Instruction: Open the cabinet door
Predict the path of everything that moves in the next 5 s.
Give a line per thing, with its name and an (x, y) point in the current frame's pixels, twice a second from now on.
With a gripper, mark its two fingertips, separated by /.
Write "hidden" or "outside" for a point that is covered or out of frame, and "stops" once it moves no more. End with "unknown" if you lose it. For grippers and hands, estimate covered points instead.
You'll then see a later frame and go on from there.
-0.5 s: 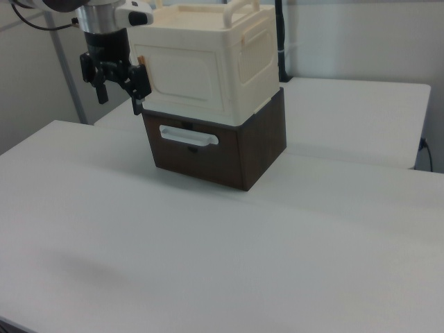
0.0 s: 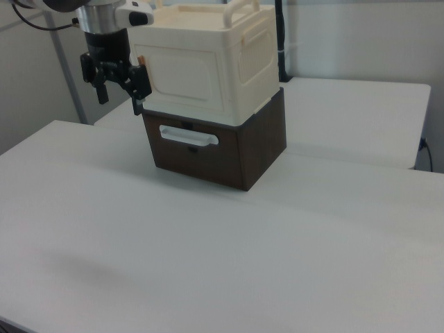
gripper: (138, 113)/(107, 104) (135, 116)/(103, 106) (127, 118)/(95, 109) (128, 118)/(96, 110) (124, 121)/(102, 115) (115, 121)/(112, 120) (124, 120)/(121, 120) (124, 90)/(118, 89) (137, 83)/(129, 81) (142, 79)/(128, 76) (151, 74)/(139, 72)

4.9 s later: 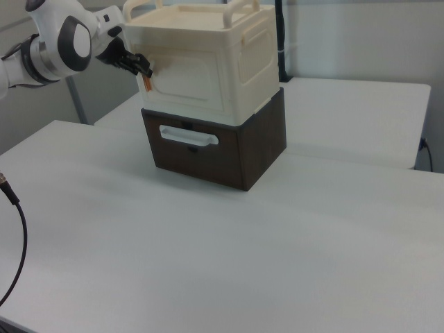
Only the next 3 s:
cream cabinet door with orange handle: (180, 77) (179, 78) (178, 78) (176, 79) (174, 81) (173, 83) (172, 84)
gripper: (150, 75)/(138, 73) (147, 73)/(142, 72) (146, 72)/(143, 72) (137, 79)/(134, 79) (125, 100)/(118, 99) (135, 122)/(109, 120) (132, 119)/(99, 114)

